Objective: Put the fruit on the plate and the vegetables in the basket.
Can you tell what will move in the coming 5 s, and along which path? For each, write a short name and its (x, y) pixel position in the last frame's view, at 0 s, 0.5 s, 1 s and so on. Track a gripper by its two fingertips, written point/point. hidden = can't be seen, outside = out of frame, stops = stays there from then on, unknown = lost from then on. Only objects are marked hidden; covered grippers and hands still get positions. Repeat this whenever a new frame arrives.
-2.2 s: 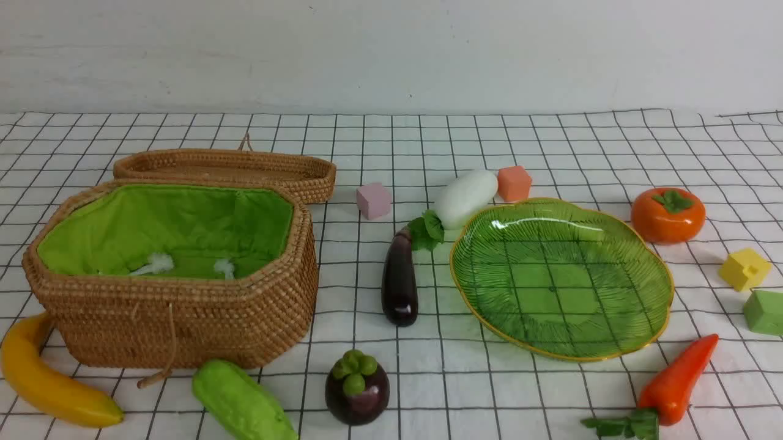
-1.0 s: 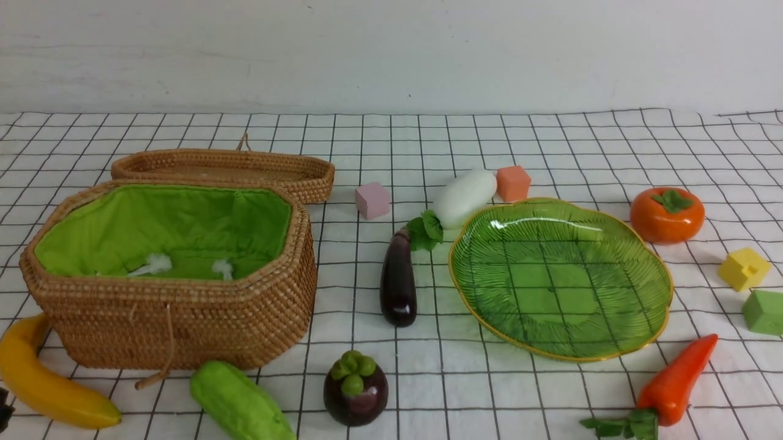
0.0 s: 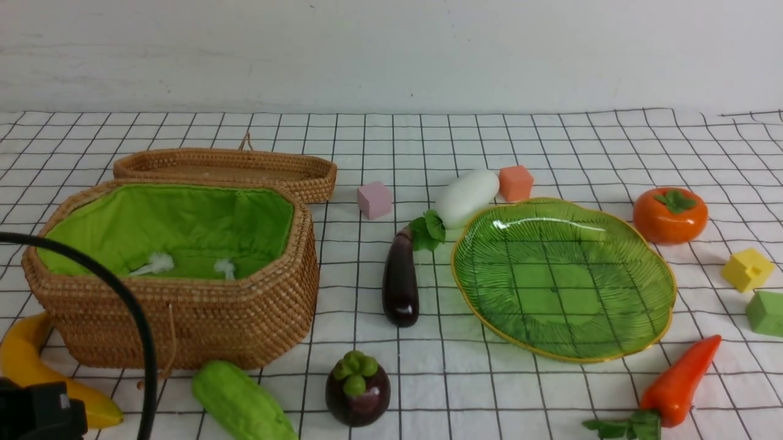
yellow banana: (47, 381) (47, 381) (47, 381) (47, 381) (47, 381) (29, 396) hidden (157, 173) (432, 223) (592, 256) (580, 264)
robot's left gripper: (73, 425)/(73, 425) (48, 386)/(48, 386) outside (9, 416)/(58, 376) (16, 412)/(69, 370) (7, 430)/(46, 404) outside (173, 220)/(204, 247) (502, 234)/(519, 263) (560, 245)/(583, 278) (480, 190)/(504, 209)

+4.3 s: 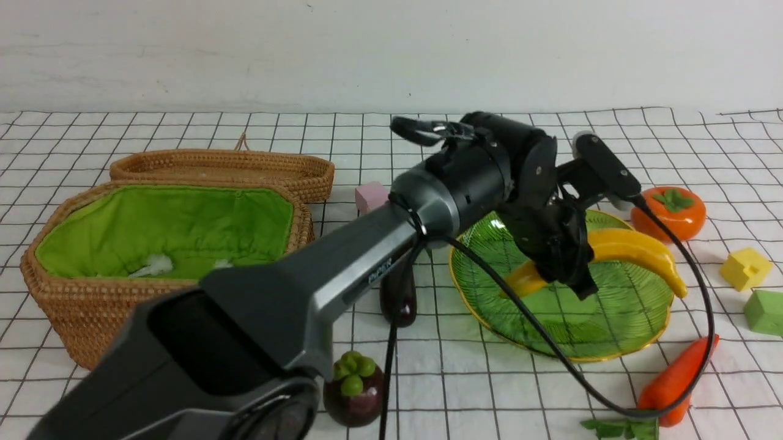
yellow banana: (597, 253) (585, 261) (573, 269) (563, 275) stops
green cucumber: hidden hidden hidden (245, 405) (245, 405) hidden (361, 306) (357, 232) (186, 223) (161, 255) (171, 265)
robot's left gripper: (561, 249)/(577, 273) (522, 227)/(558, 271) (344, 249)/(344, 249) (210, 437)/(272, 427) (221, 421)/(281, 409) (177, 434)/(233, 424) (347, 283)/(396, 319) (281, 216)/(316, 253) (99, 189)/(127, 224) (123, 194)/(166, 230) (361, 392)/(372, 404)

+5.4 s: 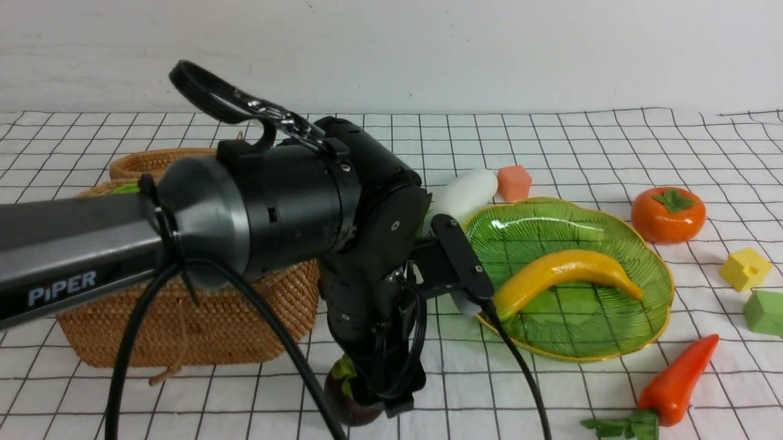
purple mangosteen: (357, 390) (352, 386) (418, 338) (483, 290) (535, 252) (515, 248) stops
dark purple eggplant: hidden hidden hidden hidden (400, 279) (400, 279) (400, 279) (396, 278) (390, 183) hidden hidden
robot's left gripper: (362, 332)/(384, 400) (356, 342)/(367, 404) (348, 355)/(361, 411) (462, 241)/(500, 285) (515, 221)/(546, 261) (495, 173)/(545, 208) (411, 263)/(429, 271) (381, 281)/(416, 292) (374, 206)/(413, 217) (182, 171)/(209, 210) (146, 191)/(156, 231)

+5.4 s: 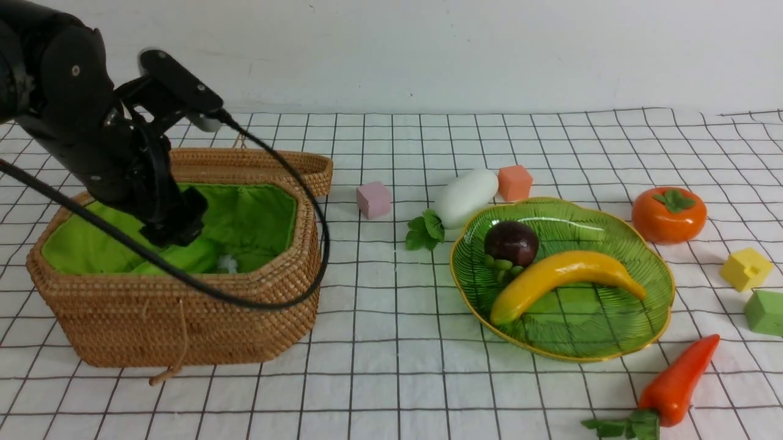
orange carrot with leaves: (672, 386) (672, 386) (672, 386) (672, 386) (672, 386) (672, 386) (672, 386) (672, 386) (671, 386) (680, 365) (447, 232)
robot's left gripper: (140, 190)/(185, 237) (286, 221)/(286, 221) (403, 222)/(403, 222) (423, 178)/(447, 194) (424, 201)/(454, 224) (412, 137)/(412, 137) (361, 88)/(361, 88) (192, 287)/(192, 287) (102, 371)/(102, 371) (126, 394)/(126, 394) outside
robot's right gripper: outside (772, 341)/outside (711, 353)/(731, 333) (732, 418)/(751, 394) (736, 392)/(757, 371) (721, 290)/(750, 277) (683, 212)/(712, 207) (715, 356)/(748, 366) (645, 376)/(698, 399) (670, 410)/(702, 420) (399, 115)/(424, 111)

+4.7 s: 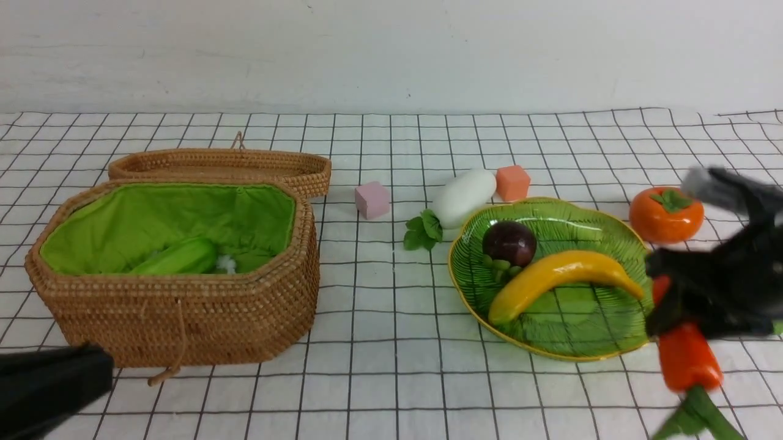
yellow banana: (565, 276) (565, 276) (565, 276) (565, 276) (565, 276) (565, 276) (565, 276) (565, 276) (565, 279) (568, 289) (569, 292)
orange carrot with leaves: (685, 354) (287, 151) (177, 229) (169, 257) stops
orange persimmon: (668, 215) (668, 215) hidden (668, 215) (668, 215) (666, 213) (662, 216) (645, 197) (598, 219) (608, 239) (596, 243)
robot's left gripper: (111, 380)/(111, 380) outside outside (90, 361)/(90, 361) (105, 398)/(105, 398) (111, 410)/(111, 410) (106, 391)/(106, 391) (90, 318)/(90, 318) (91, 315)/(91, 315) (93, 321)/(93, 321) (101, 353)/(101, 353)
robot's right gripper: (657, 352)/(689, 361) (218, 89)/(241, 74) (146, 177)/(190, 134) (527, 43)/(538, 41) (683, 183)/(728, 192) (655, 195)/(691, 230) (650, 201)/(680, 225) (634, 174)/(677, 191) (577, 198)/(629, 207) (554, 157)/(585, 160) (462, 164)/(500, 171)

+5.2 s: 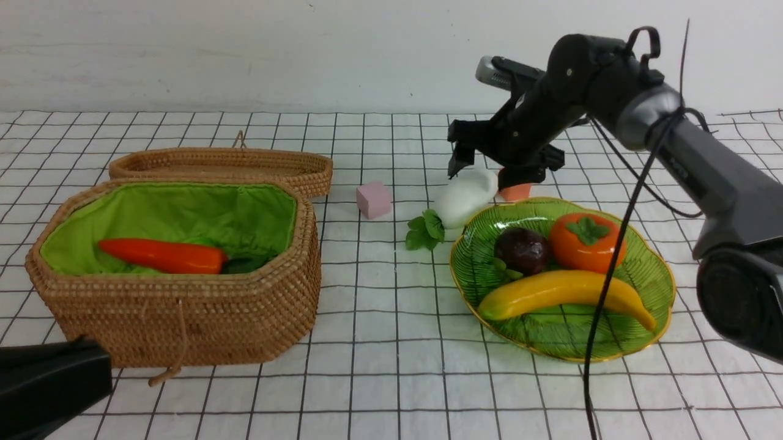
white radish with leaves: (461, 202) (459, 199) (461, 198) (462, 197) (462, 166) (391, 115) (187, 166) (200, 221) (209, 221) stops
robot's left gripper: (104, 368)/(104, 368) (107, 390)/(107, 390) (108, 392)/(108, 392) (108, 392)/(108, 392) (108, 391)/(108, 391) (18, 321)/(18, 321) outside outside outside (3, 416)/(3, 416) outside
robot's right gripper: (451, 169)/(498, 180) (439, 186)/(482, 196) (430, 200)/(470, 206) (431, 201)/(466, 207) (434, 161)/(471, 165) (370, 128)/(403, 114) (168, 214)/(191, 175) (225, 180)/(264, 147) (538, 51)/(539, 50) (757, 318)/(760, 317) outside

